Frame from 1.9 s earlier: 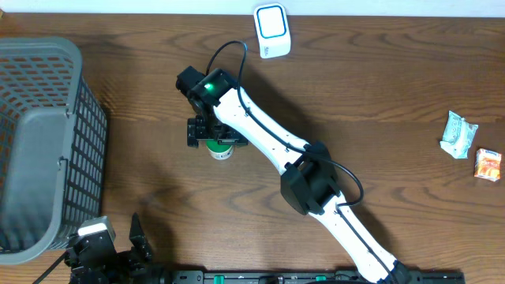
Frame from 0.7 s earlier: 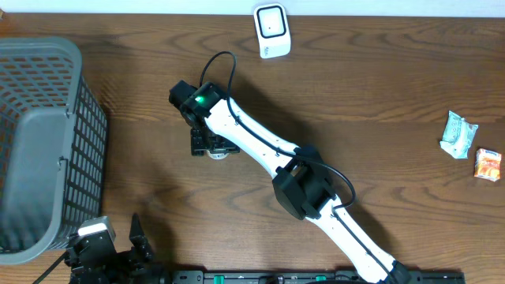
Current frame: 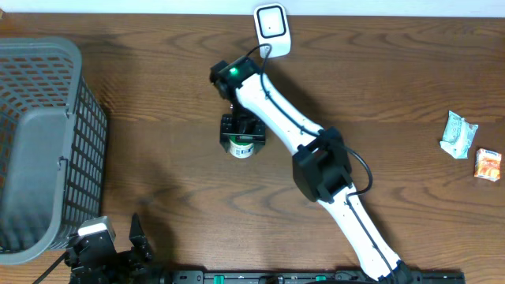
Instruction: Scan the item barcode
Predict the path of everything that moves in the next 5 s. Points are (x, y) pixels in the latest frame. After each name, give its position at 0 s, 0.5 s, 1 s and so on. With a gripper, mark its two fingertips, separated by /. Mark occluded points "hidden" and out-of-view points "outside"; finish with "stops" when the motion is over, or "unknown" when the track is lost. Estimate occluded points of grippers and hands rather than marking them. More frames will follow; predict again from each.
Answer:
white bottle with green cap: (241, 145) (254, 132) (267, 121) (298, 89) hidden hidden hidden hidden hidden hidden (436, 70)
robot's right gripper: (230, 150)/(253, 151) (240, 136)/(262, 140) (253, 125)/(274, 131) (284, 85)/(308, 89) (305, 8)/(335, 10) outside outside (262, 3)/outside (271, 30)/(292, 23) (326, 42)/(354, 38) (439, 62)/(466, 73)

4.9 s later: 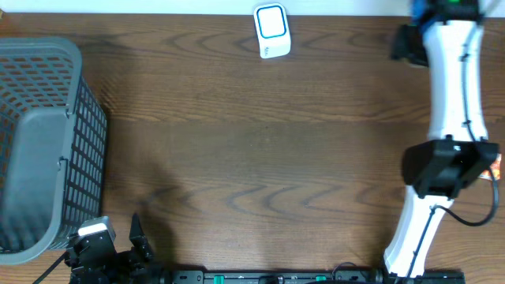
white bottle with green cap: (420, 57) (481, 108) (503, 126) (499, 128) (495, 130) stops
robot's right gripper: (412, 56)/(441, 63) (472, 102)/(493, 117) (503, 118)/outside (502, 116)/outside (487, 114)/outside (467, 104)/(467, 104) (372, 121)/(395, 126) (395, 219)/(444, 202) outside (436, 209)/outside (373, 154)/(426, 147)

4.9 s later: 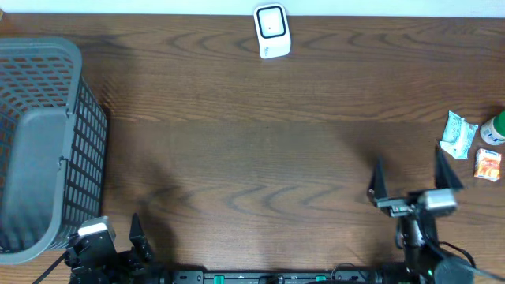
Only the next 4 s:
robot's left gripper: (93, 223)/(136, 213) (93, 223)/(136, 213) (93, 223)/(136, 213) (93, 221)/(136, 212) (105, 160)/(145, 155) (125, 163)/(161, 159) stops
robot's right gripper: (376, 155)/(431, 147) (361, 159)/(407, 153) (358, 163)/(402, 158) stops

